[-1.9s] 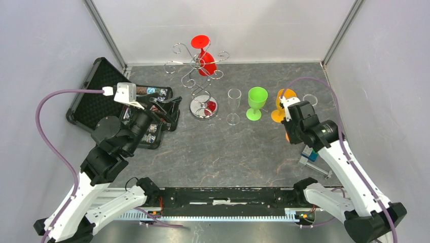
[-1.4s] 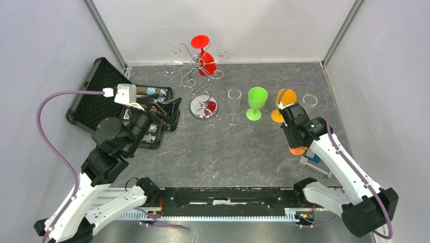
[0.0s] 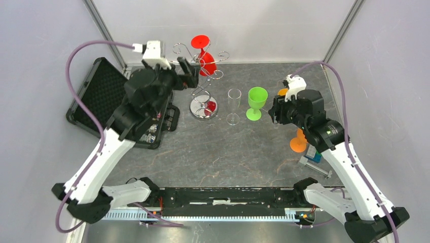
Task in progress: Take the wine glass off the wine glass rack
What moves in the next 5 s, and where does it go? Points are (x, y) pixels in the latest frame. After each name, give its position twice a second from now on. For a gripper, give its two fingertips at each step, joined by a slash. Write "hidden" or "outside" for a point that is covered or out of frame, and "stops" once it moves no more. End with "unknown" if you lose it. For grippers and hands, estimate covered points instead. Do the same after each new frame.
red wine glass: (205, 57) (205, 57) (205, 57) (205, 56) (204, 53) (205, 49) (206, 50) (203, 45) (198, 35) (194, 26) (212, 41)
robot's left gripper: (175, 66)/(197, 65) (184, 47)/(198, 42) (190, 47)/(198, 42) (191, 46)/(198, 39) (199, 42)/(199, 42) (201, 38)/(201, 38) (201, 40)/(201, 40) (195, 37)/(195, 37) (187, 32)/(187, 32) (186, 21)/(186, 21) (188, 13)/(188, 13)
robot's right gripper: (270, 110)/(280, 108) (263, 113)/(271, 110) (263, 114)/(272, 112) (263, 114)/(272, 112) (263, 115)/(268, 113) (262, 114)/(268, 113) (262, 114)/(268, 113) (262, 115)/(267, 113) (261, 115)/(269, 113) (259, 113)/(272, 109) (251, 110)/(263, 102)

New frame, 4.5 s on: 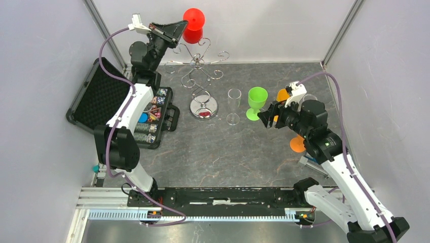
red wine glass: (193, 26) (212, 41) (231, 57) (245, 69) (247, 71) (259, 78) (264, 78) (269, 85) (270, 114) (278, 131) (281, 139)
robot's left gripper: (186, 21)/(186, 21) (188, 12)/(188, 12) (211, 33)/(211, 33) (212, 55)/(212, 55) (214, 58)/(214, 58) (222, 61)/(222, 61) (219, 67)/(203, 57) (188, 65)/(185, 68) (182, 78)/(196, 87) (167, 86)/(186, 91) (155, 96)/(176, 97)
robot's right gripper: (259, 113)/(272, 109) (251, 110)/(264, 102) (254, 105)/(259, 94) (266, 97)/(268, 86) (268, 97)/(267, 85) (277, 96)/(275, 91) (277, 92)/(277, 92) (277, 77)/(277, 77) (272, 117)/(272, 117) (274, 134)/(274, 134) (272, 137)/(275, 135)

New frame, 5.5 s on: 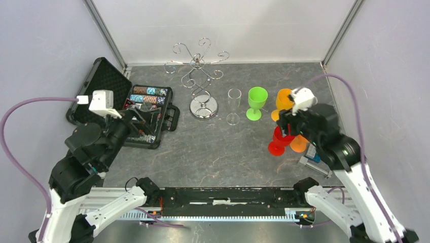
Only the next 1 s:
robot's left gripper: (137, 109)/(159, 108) (116, 125)/(136, 122) (106, 130)/(125, 127)
robot's right gripper: (278, 120)/(292, 114) (345, 119)/(368, 123) (360, 125)/(386, 133)

